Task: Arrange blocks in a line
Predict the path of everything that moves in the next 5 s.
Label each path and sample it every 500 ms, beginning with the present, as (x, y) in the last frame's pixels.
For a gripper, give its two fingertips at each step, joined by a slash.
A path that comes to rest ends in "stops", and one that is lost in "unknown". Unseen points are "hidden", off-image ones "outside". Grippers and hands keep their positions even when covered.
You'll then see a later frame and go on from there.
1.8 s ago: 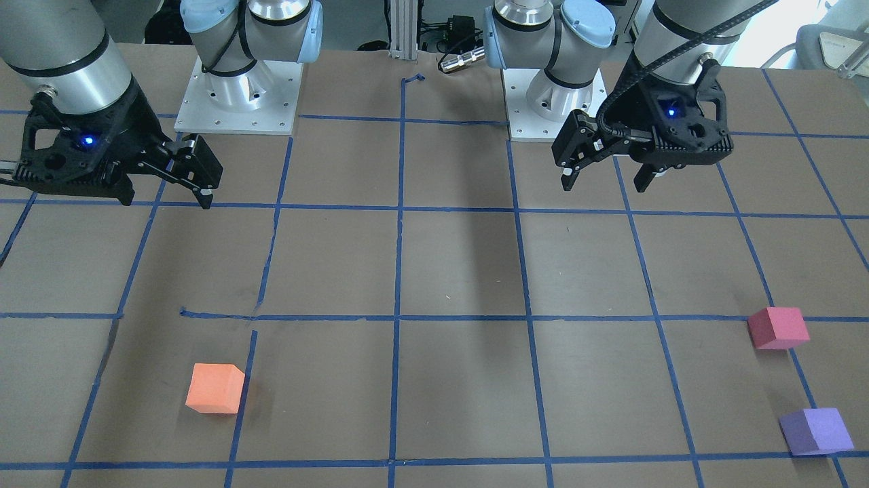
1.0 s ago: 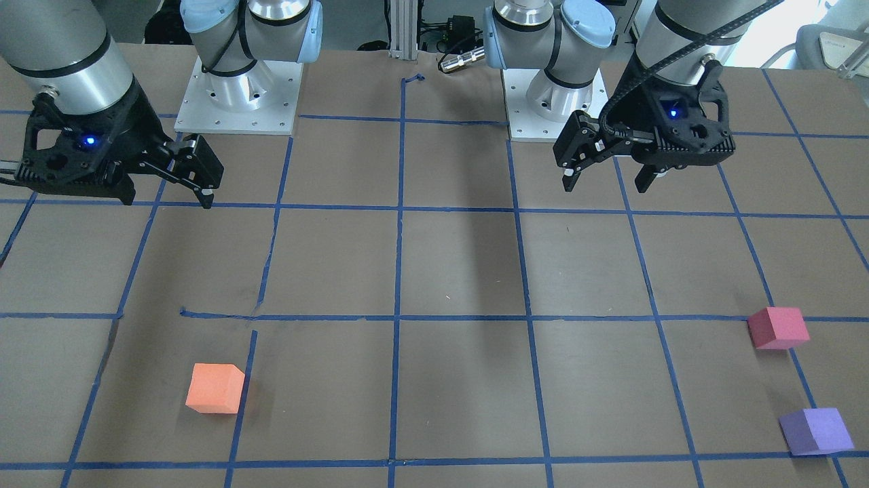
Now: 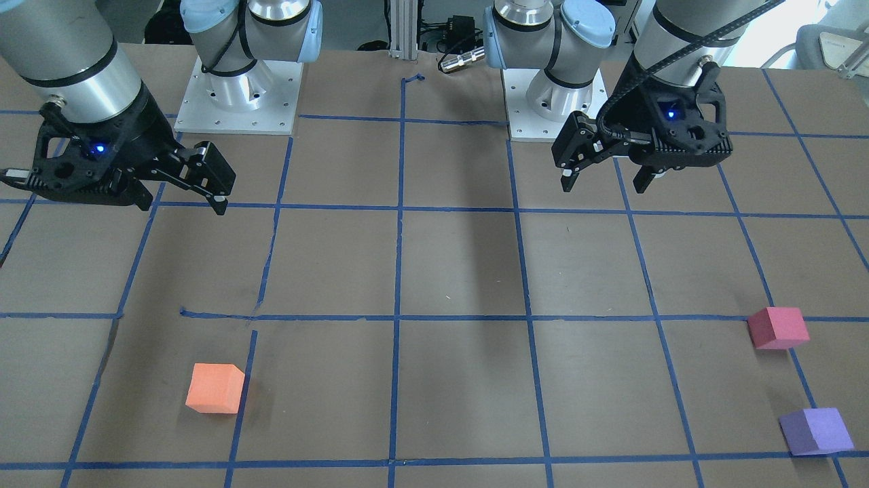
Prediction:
orange block: (215, 388) (215, 388) (215, 388) (215, 388) (222, 389) (272, 396) (316, 385) (359, 371) (402, 356) (411, 352) (411, 352)
robot's left gripper: (633, 189)/(567, 188) (632, 189)/(566, 188) (632, 190)/(566, 188) (632, 190)/(566, 189) (632, 190)/(566, 189) (632, 190)/(566, 189) (631, 191)/(566, 190) (628, 197)/(565, 196) (641, 238)/(578, 233) (632, 282)/(572, 277) (617, 309)/(561, 308)
robot's right gripper: (220, 211)/(150, 208) (221, 319)/(155, 316) (223, 397)/(164, 395) (236, 399)/(182, 397) (233, 398)/(201, 396) (278, 405)/(245, 402) (383, 381)/(350, 379) (428, 359)/(398, 357) (427, 348)/(397, 346) (425, 350)/(389, 350) (433, 347)/(377, 347)

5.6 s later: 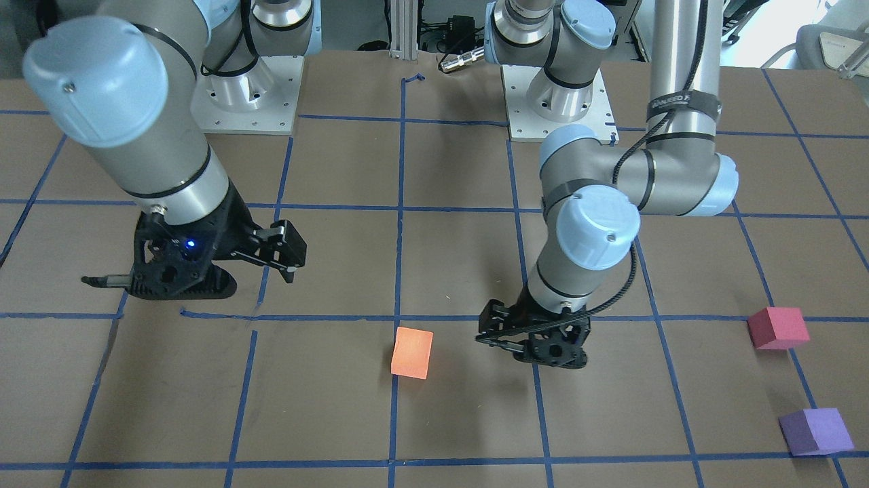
orange block: (411, 352) (411, 352) (411, 352) (425, 359) (451, 371) (569, 378) (745, 382) (816, 377) (813, 371) (799, 371) (796, 374)
robot's left gripper: (549, 348)/(495, 341) (451, 350)/(398, 343) (432, 355)/(382, 347) (437, 366)/(394, 359) (485, 388)/(454, 387) (650, 413)/(621, 420) (776, 403)/(746, 408) (833, 382)/(803, 385) (818, 379)/(790, 381) (806, 380)/(779, 381) (805, 385)/(777, 384)
robot's right gripper: (291, 275)/(221, 278) (263, 227)/(191, 231) (262, 215)/(191, 219) (262, 210)/(190, 215) (263, 208)/(191, 213) (262, 193)/(189, 198) (275, 194)/(204, 201) (272, 203)/(200, 212) (263, 206)/(189, 214) stops

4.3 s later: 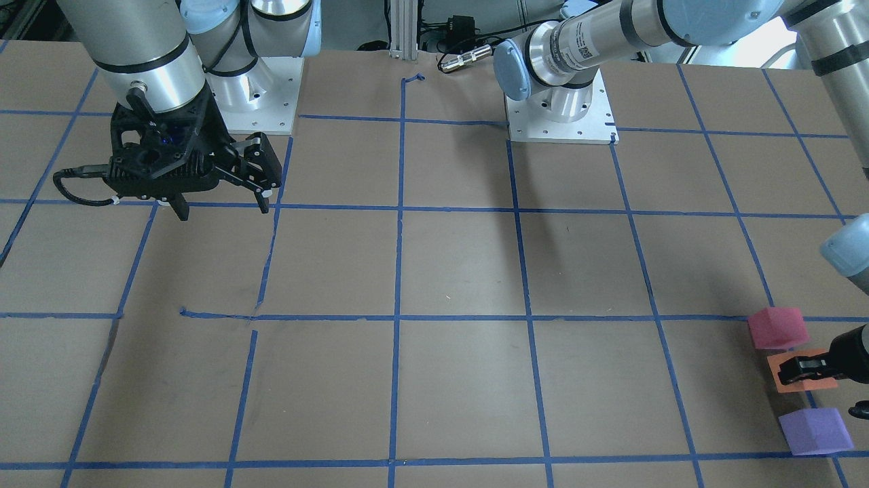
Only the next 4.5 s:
robot's left gripper: (810, 379)/(783, 380) (804, 383)/(777, 383) (803, 385)/(775, 384) (800, 384)/(768, 382) (818, 384)/(769, 382) (825, 382)/(776, 381) (837, 382)/(787, 382) (851, 314)/(797, 311) (808, 256)/(751, 251) (711, 214)/(649, 213)
robot's right gripper: (263, 207)/(189, 215) (263, 208)/(190, 216) (264, 209)/(190, 217) (264, 208)/(191, 216) (264, 208)/(192, 216) (264, 204)/(192, 212) (264, 186)/(194, 192) (258, 170)/(187, 176) (254, 144)/(180, 151) (252, 139)/(178, 145)

